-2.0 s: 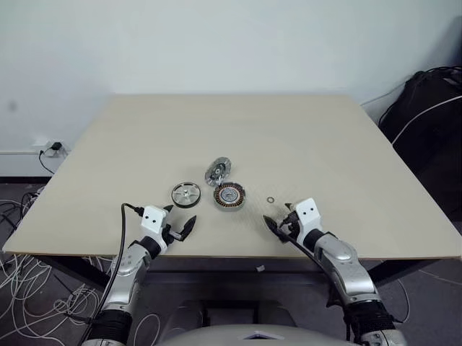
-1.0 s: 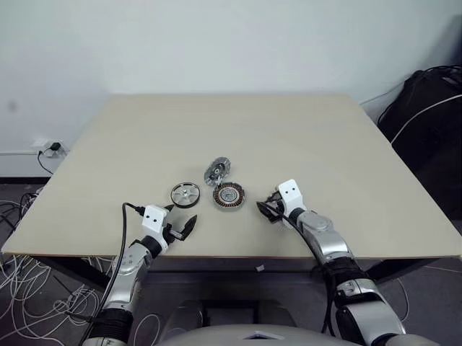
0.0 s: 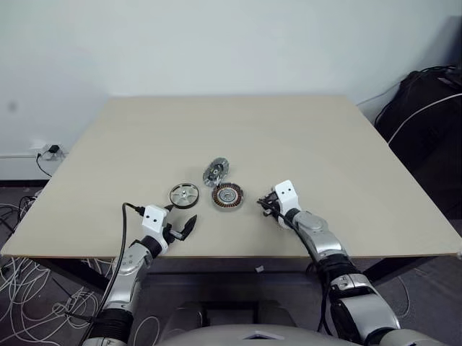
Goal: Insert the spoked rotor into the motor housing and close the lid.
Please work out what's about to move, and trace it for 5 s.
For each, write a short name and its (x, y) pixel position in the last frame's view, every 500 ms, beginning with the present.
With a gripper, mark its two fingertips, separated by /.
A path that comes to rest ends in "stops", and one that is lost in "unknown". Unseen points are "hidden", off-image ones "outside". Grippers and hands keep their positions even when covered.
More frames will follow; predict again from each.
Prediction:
small metal washer: (266, 200) (240, 191) (227, 192) (224, 194) (224, 195) (223, 195) (223, 195) hidden (222, 195) (222, 195) hidden
right gripper: (263, 202)/(267, 197) (237, 192)/(241, 188) (225, 194)/(228, 189) (222, 196)/(226, 191) (222, 196)/(226, 191) (220, 196)/(229, 186) (233, 179)/(237, 177) (220, 195)/(224, 192) stops

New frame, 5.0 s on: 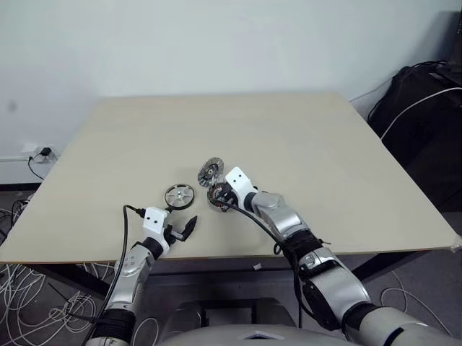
left gripper: (173, 206)/(197, 216) (173, 206)/(197, 216) (174, 206)/(198, 216) (173, 207)/(197, 216) (173, 208)/(197, 217) (173, 209)/(196, 218) (173, 208)/(197, 217) (173, 208)/(197, 217) (173, 208)/(197, 217) (173, 208)/(197, 216) (158, 208)/(183, 213)
right gripper: (219, 195)/(222, 192) (214, 187)/(217, 183) (233, 195)/(237, 192) (229, 196)/(233, 192) (225, 196)/(229, 192) (222, 195)/(225, 192) (220, 196)/(223, 192) (218, 196)/(222, 192) (216, 195)/(219, 192) (218, 191)/(222, 187) (222, 192)/(224, 188)

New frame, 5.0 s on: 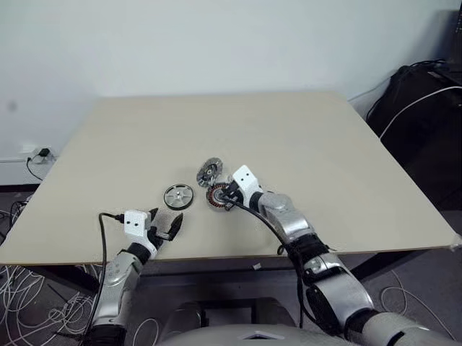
spoked rotor: (178, 197) (180, 196) (180, 196) (181, 196) (184, 194) (186, 193) (188, 199) (190, 205) (196, 211) (211, 197) (225, 190)
left gripper: (158, 208)/(183, 213) (161, 212)/(180, 209) (171, 205)/(177, 196) (173, 201)/(180, 190) (175, 198)/(181, 188) (177, 195)/(182, 185) (178, 203)/(181, 195) (179, 210)/(181, 204) (183, 216)/(184, 211) (197, 201)/(199, 196) (211, 194)/(213, 189)
right gripper: (222, 192)/(224, 188) (226, 172)/(230, 170) (227, 172)/(231, 170) (230, 172)/(233, 170) (231, 172)/(234, 170) (232, 172)/(235, 169) stops

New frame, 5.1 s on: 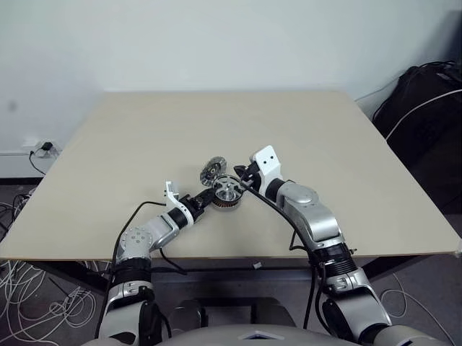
left gripper: (214, 194)/(216, 188) (213, 194)/(215, 188) (214, 193)/(215, 188) (215, 193)/(217, 187) (213, 192)/(215, 183) (207, 192)/(210, 180) (194, 191)/(202, 183) (175, 189)/(192, 189) (164, 188)/(186, 193) stops
right gripper: (233, 169)/(237, 167) (233, 168)/(237, 166) (233, 168)/(237, 166) (233, 168)/(237, 166) (233, 168)/(237, 166) (233, 168)/(236, 166) (231, 174)/(235, 170) (230, 185)/(234, 178) (225, 190)/(232, 180) (219, 188)/(224, 183) (220, 195)/(224, 190)

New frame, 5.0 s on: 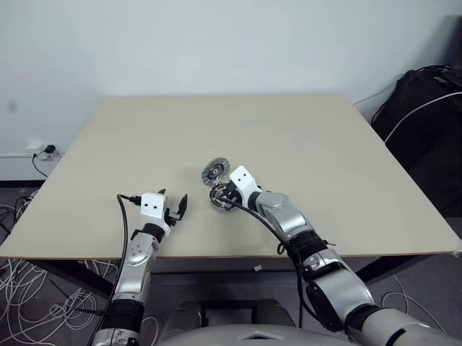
spoked rotor: (224, 195) (224, 195) (224, 195) (225, 195) (225, 195) (225, 194) (235, 194) (257, 196) (252, 203) (242, 202) (243, 206)
motor housing with copper coils: (224, 197) (224, 197) (224, 197) (225, 197) (225, 197) (225, 197) (235, 196) (257, 197) (252, 205) (242, 204) (243, 208)
round metal motor lid: (216, 172) (216, 171) (216, 171) (216, 171) (216, 171) (216, 173) (227, 170) (253, 167) (254, 175) (246, 175) (247, 178)
left gripper: (165, 189)/(187, 193) (166, 190)/(188, 194) (166, 191)/(188, 194) (167, 192)/(188, 195) (168, 192)/(189, 195) (168, 193)/(190, 196) (169, 194)/(190, 197) (171, 195)/(192, 199) stops
right gripper: (220, 195)/(224, 190) (222, 205)/(227, 190) (225, 217)/(229, 191) (226, 220)/(230, 189) (228, 216)/(231, 188) (228, 210)/(231, 187) (235, 208)/(240, 186) (251, 208)/(262, 187) (246, 216)/(256, 195) (230, 212)/(240, 189) (220, 210)/(228, 181)

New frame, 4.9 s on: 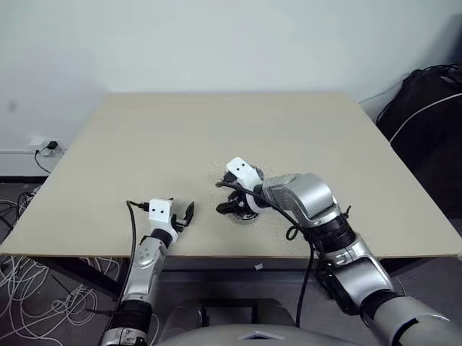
spoked rotor: (243, 206) (243, 206) (243, 206) (244, 206) (244, 206) (248, 203) (253, 194) (262, 193) (258, 202) (245, 206) (244, 208)
motor housing with copper coils: (243, 208) (243, 208) (243, 208) (244, 208) (244, 208) (248, 205) (251, 195) (260, 194) (257, 204) (245, 209) (244, 210)
round metal motor lid: (247, 178) (247, 178) (248, 179) (248, 179) (248, 179) (261, 180) (275, 176) (292, 185) (289, 198) (272, 192) (266, 195)
right gripper: (216, 209)/(226, 180) (234, 214)/(236, 187) (251, 219)/(246, 191) (258, 225)/(252, 198) (255, 223)/(250, 196) (259, 218)/(253, 195) (253, 209)/(259, 186) (257, 207)/(267, 186) (253, 215)/(261, 194) (240, 215)/(246, 196) (199, 193)/(211, 182)

